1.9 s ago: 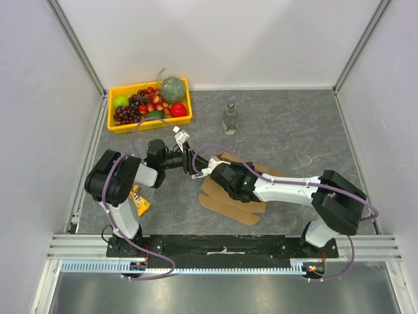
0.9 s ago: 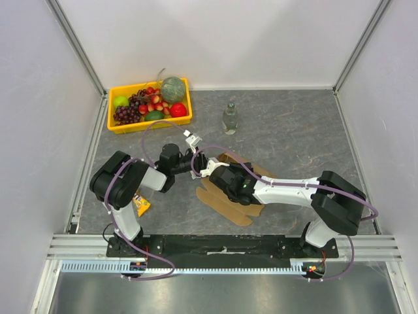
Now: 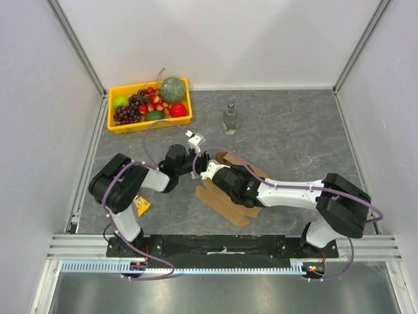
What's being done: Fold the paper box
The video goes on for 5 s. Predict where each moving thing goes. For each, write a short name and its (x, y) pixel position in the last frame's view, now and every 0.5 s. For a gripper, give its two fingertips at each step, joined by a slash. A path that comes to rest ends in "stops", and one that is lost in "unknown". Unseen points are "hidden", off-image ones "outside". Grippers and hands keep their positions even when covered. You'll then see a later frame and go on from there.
brown cardboard box blank: (235, 188) (234, 187) (233, 186) (233, 184) (234, 183) (233, 182) (234, 181) (241, 181) (243, 179) (244, 181) (246, 182)
robot's left gripper: (214, 162)/(220, 166) (217, 157)/(224, 163) (221, 157)/(227, 163) (223, 158)/(227, 161) (225, 158)/(226, 159) (226, 156)/(226, 157) (225, 156)/(225, 156) (224, 157)/(226, 159) (224, 157)/(228, 160) (224, 157)/(229, 160) (227, 155)/(231, 158)
robot's right gripper: (246, 168)/(247, 166) (245, 169)/(246, 166) (243, 170)/(244, 166) (241, 171)/(243, 167) (239, 170)/(242, 166) (236, 169)/(238, 165) (235, 170)/(237, 165) (232, 174)/(237, 166) (239, 155)/(247, 150) (249, 141)/(259, 138) (246, 143)/(254, 140)

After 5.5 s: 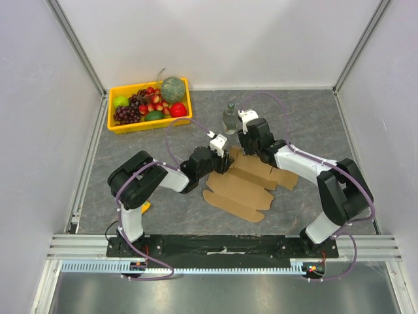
brown cardboard box blank: (248, 184) (245, 187) (241, 191) (238, 196) (240, 200) (242, 203) (242, 207) stops
robot's left gripper: (229, 157)/(234, 160) (232, 158)/(232, 159) (232, 160)/(232, 160) (224, 167)/(224, 167) (227, 170)/(227, 170) (229, 172)/(230, 172) (225, 180)/(229, 183) (221, 181)/(226, 185) (224, 178)/(230, 183) (228, 175)/(231, 178) (228, 176)/(228, 176)
robot's right gripper: (243, 146)/(250, 143) (241, 150)/(247, 148) (235, 153)/(241, 151) (243, 149)/(246, 148) (238, 147)/(240, 146) (231, 162)/(231, 162) (228, 170)/(229, 170) stops

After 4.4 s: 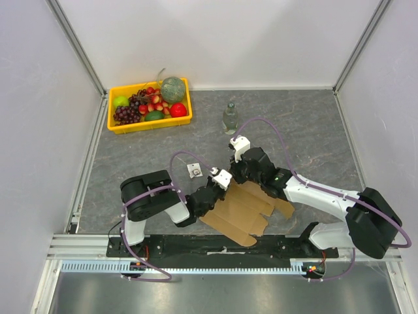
robot's left gripper: (228, 175)/(231, 178) (228, 176)/(229, 176) (226, 174)/(233, 178) (214, 178)/(229, 190) (212, 176)/(228, 188) (205, 182)/(217, 189) (203, 173)/(213, 178) (218, 177)/(226, 183) (223, 178)/(229, 183) (230, 177)/(236, 180) (228, 177)/(233, 180)

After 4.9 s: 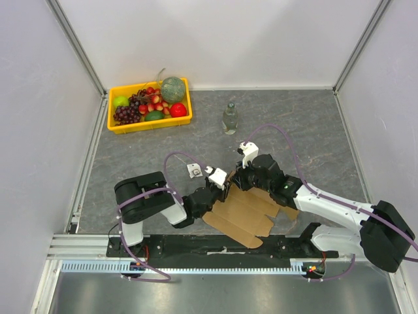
brown cardboard box blank: (246, 209) (246, 209) (248, 209) (247, 207) (242, 202) (237, 201) (233, 202) (231, 202) stops
robot's left gripper: (227, 177)/(232, 180) (231, 178)/(232, 179) (233, 177)/(233, 177) (230, 177)/(230, 177) (227, 172)/(227, 172) (226, 166)/(229, 168) (222, 167)/(228, 171) (217, 171)/(223, 175) (218, 173)/(221, 175) (222, 174)/(223, 175) (219, 176)/(222, 178)
robot's right gripper: (231, 178)/(232, 178) (231, 179)/(232, 178) (231, 179)/(232, 178) (233, 175)/(237, 173) (254, 167)/(258, 166) (249, 177)/(252, 177) (247, 182)/(250, 181) (247, 184)/(249, 183) (244, 183)/(246, 183) (242, 184)/(244, 184) (245, 176)/(247, 175)

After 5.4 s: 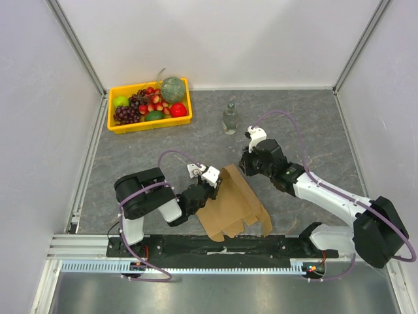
robot's left gripper: (218, 176)/(222, 179) (219, 176)/(222, 179) (219, 177)/(222, 179) (219, 177)/(222, 179) (219, 177)/(222, 180) (218, 175)/(224, 180) (219, 181)/(227, 187) (212, 187)/(222, 193) (198, 189)/(214, 196) (194, 187)/(212, 192) (183, 178)/(201, 176)
robot's right gripper: (238, 164)/(240, 163) (230, 167)/(231, 167) (228, 173)/(229, 172) (226, 174)/(227, 174) (226, 173)/(227, 172) (227, 172)/(227, 172) (227, 172)/(228, 171) (227, 172)/(228, 171) (230, 171)/(231, 170) (233, 161)/(235, 160) (247, 155)/(258, 151)

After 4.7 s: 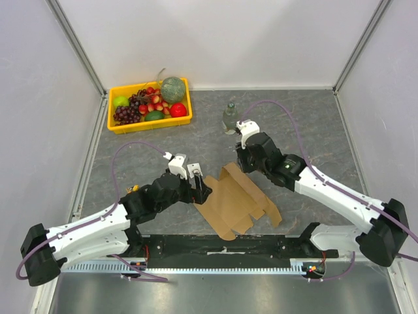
brown cardboard box blank: (234, 201) (234, 201) (234, 201) (234, 201) (233, 201) (231, 201) (225, 195) (225, 188) stops
robot's left gripper: (192, 185)/(210, 189) (186, 174)/(204, 173) (218, 142)/(233, 146) (242, 154)/(253, 160) (247, 164)/(256, 170) (245, 168)/(253, 174) (232, 161)/(240, 166) (218, 150)/(227, 154) (211, 154)/(220, 158) (202, 156)/(210, 160) (199, 161)/(204, 162)
robot's right gripper: (238, 160)/(242, 158) (251, 157)/(262, 154) (266, 183)/(281, 182) (272, 207)/(285, 207) (272, 213)/(279, 213) (272, 209)/(273, 209) (266, 187)/(267, 187) (265, 170)/(265, 170) (255, 154)/(255, 154) (248, 151)/(253, 149) (246, 148)/(251, 146)

